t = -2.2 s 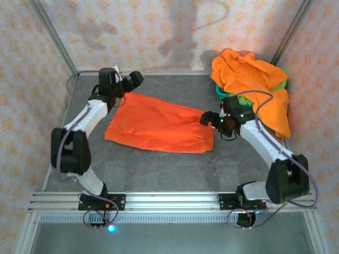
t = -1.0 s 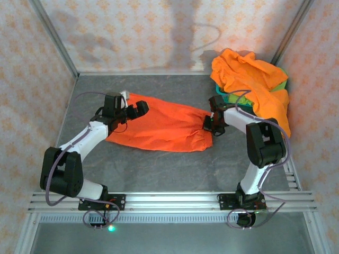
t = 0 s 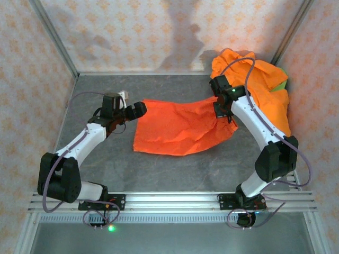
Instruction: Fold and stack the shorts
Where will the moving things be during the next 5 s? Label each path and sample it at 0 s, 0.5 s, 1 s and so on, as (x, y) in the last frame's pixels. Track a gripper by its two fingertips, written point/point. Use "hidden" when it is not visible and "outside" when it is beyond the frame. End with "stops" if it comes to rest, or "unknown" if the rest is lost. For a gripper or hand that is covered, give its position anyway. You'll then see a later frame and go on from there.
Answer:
red-orange shorts: (183, 126) (189, 125) (200, 127) (204, 128) (203, 130) (201, 130) (200, 130) stops
robot's left gripper: (131, 113)/(145, 108) (152, 122)/(152, 122) (161, 139)/(161, 139) (181, 142)/(181, 142) (186, 140)/(186, 140) (177, 136)/(185, 134) (153, 124)/(165, 119) (173, 107)/(184, 103) (177, 118)/(186, 117) (184, 117)/(184, 117) (174, 112)/(174, 112)
robot's right gripper: (227, 112)/(228, 111) (231, 106)/(232, 106) (238, 103)/(239, 103) (236, 96)/(237, 95) (214, 100)/(215, 100) (204, 107)/(204, 107) (167, 114)/(183, 116) (193, 122)/(208, 130) (206, 126)/(222, 135) (207, 132)/(222, 141) (207, 136)/(223, 145)

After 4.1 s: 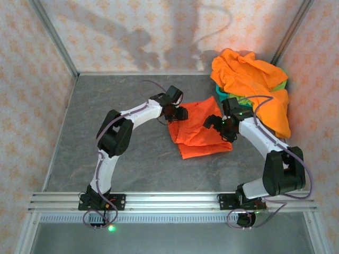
robot's left gripper: (178, 118)/(185, 117) (183, 117)/(183, 117) (172, 114)/(172, 114) (165, 120)/(173, 118) (184, 124)/(194, 123) (181, 140)/(192, 139) (177, 139)/(188, 139) (158, 115)/(177, 119) (141, 116)/(162, 119) (137, 120)/(157, 123) (134, 118)/(154, 120)
robot's right gripper: (207, 127)/(223, 136) (207, 133)/(222, 142) (207, 137)/(222, 146) (205, 135)/(220, 144) (200, 93)/(214, 102) (191, 97)/(204, 107) (189, 97)/(202, 106) (199, 85)/(218, 88) (214, 113)/(232, 115) (210, 121)/(222, 122) (213, 125)/(216, 125)

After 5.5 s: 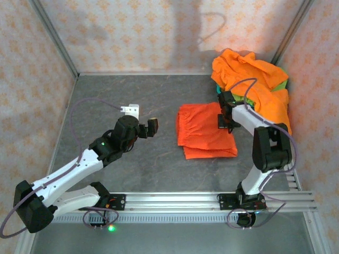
red-orange shorts: (206, 131) (236, 134) (243, 137) stops
orange drawstring shorts: (254, 86) (254, 86) (254, 86) (254, 86) (254, 86) (251, 83) (240, 75) (229, 66) (184, 84) (158, 113) (151, 121)
robot's left gripper: (133, 117)/(154, 119) (137, 117)/(157, 119) (132, 112)/(153, 114) (116, 109)/(137, 107) (117, 110)/(138, 107) (117, 113)/(138, 110) (117, 114)/(138, 111) (117, 115)/(138, 111) stops
robot's right gripper: (228, 126)/(228, 126) (262, 125)/(262, 125) (250, 118)/(270, 121) (228, 79)/(249, 82) (225, 82)/(233, 81) (231, 76)/(231, 76) (252, 37)/(252, 37) (240, 16)/(240, 16) (178, 23)/(178, 23) (191, 66)/(211, 65) (213, 121)/(228, 119)

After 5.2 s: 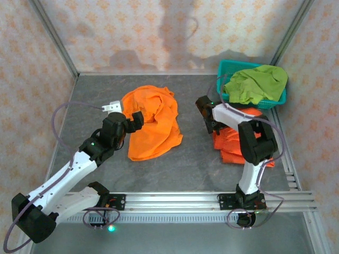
red-orange shorts: (243, 137) (254, 137) stops
orange drawstring shorts: (151, 121) (151, 121) (151, 121) (151, 121) (151, 121) (151, 120) (145, 115) (140, 111) stops
robot's left gripper: (118, 117)/(138, 113) (117, 117)/(137, 113) (107, 121)/(121, 112) (116, 127)/(126, 119) (122, 120)/(127, 117) (115, 92)/(115, 92) (84, 28)/(84, 28) (151, 48)/(159, 48) (143, 72)/(159, 70) (104, 117)/(116, 107) (105, 132)/(117, 121)
robot's right gripper: (216, 129)/(230, 124) (229, 129)/(242, 124) (194, 108)/(208, 101) (199, 115)/(214, 108) (200, 116)/(216, 110) (198, 116)/(214, 110) (192, 110)/(208, 105) (210, 110)/(227, 111) (201, 116)/(218, 118) (156, 103)/(172, 99) (147, 101)/(157, 97)

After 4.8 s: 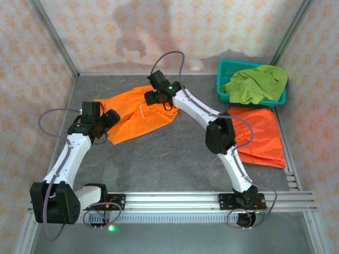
orange drawstring shorts: (139, 111) (139, 111) (138, 110) (155, 121) (158, 124) (152, 97) (147, 74) (153, 91) (165, 104) stops
robot's left gripper: (103, 128)/(115, 117) (105, 133)/(117, 122) (103, 136)/(114, 125) (105, 139)/(115, 128) (122, 145)/(130, 137) (125, 127)/(125, 127) (105, 43)/(105, 43) (112, 95)/(125, 94) (114, 136)/(126, 131) (118, 137)/(127, 132) (121, 135)/(127, 132)
robot's right gripper: (150, 99)/(162, 95) (149, 102)/(153, 101) (155, 95)/(155, 95) (183, 114)/(183, 114) (187, 125)/(187, 125) (186, 114)/(186, 114) (191, 41)/(191, 41) (199, 83)/(200, 83) (202, 101)/(202, 101) (204, 105)/(204, 105) (205, 106)/(205, 106)

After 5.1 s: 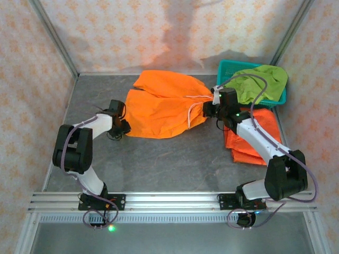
orange drawstring shorts: (166, 105) (166, 103) (160, 102) (147, 87) (130, 58) (130, 50) (133, 47) (137, 45) (151, 90) (150, 110) (148, 114)
robot's left gripper: (122, 133)/(126, 131) (119, 119)/(119, 119) (100, 101)/(100, 101) (85, 40)/(85, 40) (51, 25)/(51, 25) (105, 96)/(105, 96) (108, 76)/(108, 76) (79, 20)/(79, 20) (102, 80)/(102, 80) (94, 101)/(94, 101) (77, 105)/(90, 100)
robot's right gripper: (205, 106)/(205, 106) (205, 107)/(205, 107) (204, 112)/(204, 112) (188, 51)/(188, 51) (201, 33)/(201, 33) (203, 96)/(203, 96) (196, 75)/(196, 75) (195, 28)/(195, 28) (200, 85)/(200, 84) (181, 124)/(182, 124) (173, 155)/(180, 149)

